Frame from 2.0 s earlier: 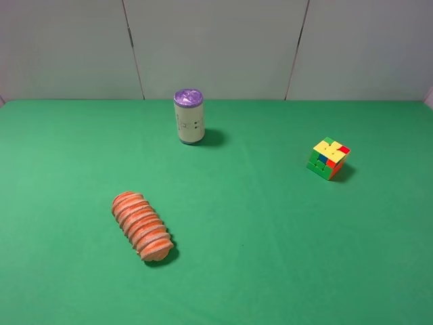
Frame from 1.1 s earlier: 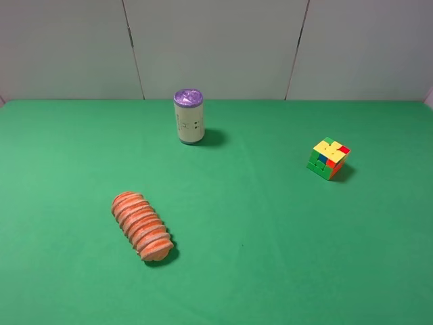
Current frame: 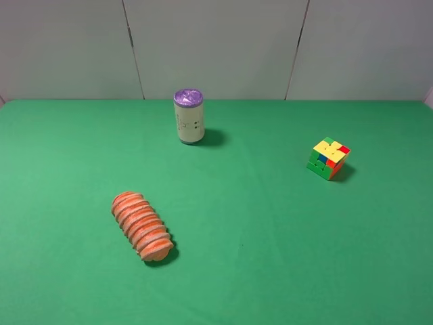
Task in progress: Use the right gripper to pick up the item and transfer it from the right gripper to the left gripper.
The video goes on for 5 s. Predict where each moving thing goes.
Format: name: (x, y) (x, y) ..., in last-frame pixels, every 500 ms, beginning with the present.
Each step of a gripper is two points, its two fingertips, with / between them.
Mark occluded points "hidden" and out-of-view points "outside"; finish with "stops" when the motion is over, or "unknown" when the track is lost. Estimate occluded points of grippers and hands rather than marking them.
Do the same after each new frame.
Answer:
right gripper: outside (426, 144)/(431, 130) (378, 149)/(388, 124) (351, 153)/(363, 125) (338, 157)/(350, 129) (325, 160)/(337, 134) (316, 166)/(330, 140) (311, 170)/(330, 145) (308, 174)/(329, 149) stops

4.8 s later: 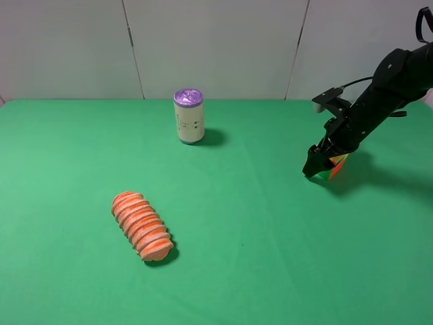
Rubik's cube: (329, 158) (327, 160) (327, 159) (331, 146) (326, 125) (297, 120) (256, 124) (225, 122) (211, 120) (216, 123) (236, 131)
right gripper: (306, 175)/(328, 150) (310, 173)/(327, 153) (313, 171)/(327, 153) (315, 158)/(329, 141) (306, 138)/(322, 121) (276, 134)/(292, 118) (236, 140)/(250, 123) (206, 142)/(217, 123) (190, 145)/(201, 124) (195, 147)/(206, 127) (215, 154)/(224, 131)

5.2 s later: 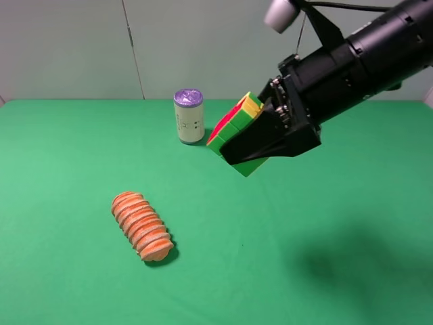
Rubik's cube: (246, 134) (248, 141) (248, 142) (247, 140) (242, 132) (238, 124) (234, 115) (231, 106) (227, 98) (224, 91) (222, 86)
left gripper: outside outside outside (0, 105)/(33, 164) (48, 86)/(72, 148) (98, 66)/(113, 132) (145, 56)/(152, 122) (189, 62)/(187, 124) (214, 60)/(205, 122) (233, 57)/(220, 119) (247, 56)/(231, 116)
right gripper: (225, 157)/(232, 133) (227, 163)/(233, 138) (227, 165)/(233, 139) (226, 163)/(231, 137) (221, 155)/(227, 129) (216, 146)/(223, 121) (211, 138)/(219, 113) (207, 128)/(216, 103) (204, 116)/(213, 92) (202, 105)/(211, 81) (200, 96)/(209, 73)

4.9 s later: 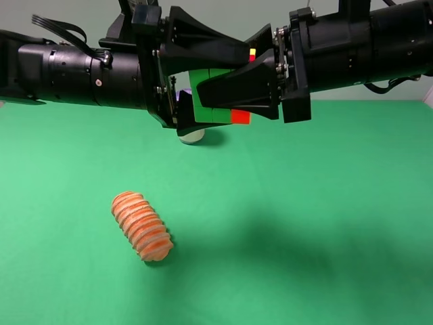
Rubik's cube: (222, 85) (223, 87) (223, 88) (224, 90) (225, 94) stops
left gripper: (248, 55)/(231, 117) (246, 58)/(231, 113) (245, 60)/(231, 111) (245, 61)/(231, 111) (245, 67)/(231, 112) (245, 69)/(231, 112) stops
right gripper: (200, 95)/(208, 73) (200, 97)/(209, 75) (200, 98)/(209, 76) (200, 99)/(210, 77) (201, 113)/(217, 79) (214, 121)/(230, 75) (240, 128)/(260, 79) (281, 136)/(309, 87) (351, 150)/(390, 97) outside outside

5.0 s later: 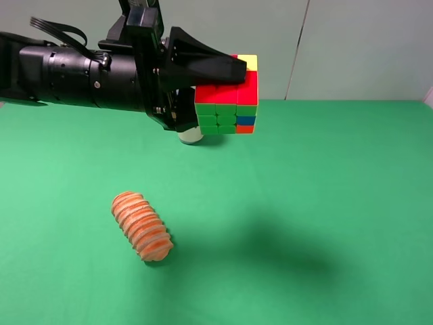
Rubik's cube: (227, 94) (226, 94) (226, 94) (226, 94) (226, 95) (216, 108) (203, 118) (177, 115) (143, 89) (107, 90) (82, 117)
left gripper: (245, 72)/(231, 114) (245, 72)/(231, 113) (245, 72)/(231, 113) (245, 72)/(231, 113) (245, 73)/(231, 113) (235, 93)/(213, 120) (222, 109)/(194, 124) (196, 110)/(163, 117) (161, 86)/(125, 89) (128, 86)/(89, 90) (104, 111)/(64, 117)

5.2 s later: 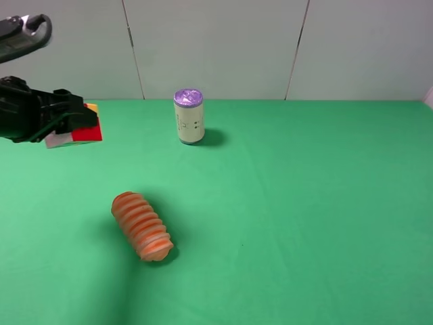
Rubik's cube: (74, 125) (28, 138) (49, 146) (74, 148) (87, 150) (92, 153) (98, 158) stops
left gripper: (96, 119)/(56, 125) (53, 133)/(9, 137) (72, 143)/(31, 143) (95, 148)/(57, 141) (107, 151)/(71, 142) (111, 153)/(71, 146) (116, 156)/(70, 151) (105, 147)/(56, 143) (83, 135)/(31, 131) (36, 128)/(1, 122) outside

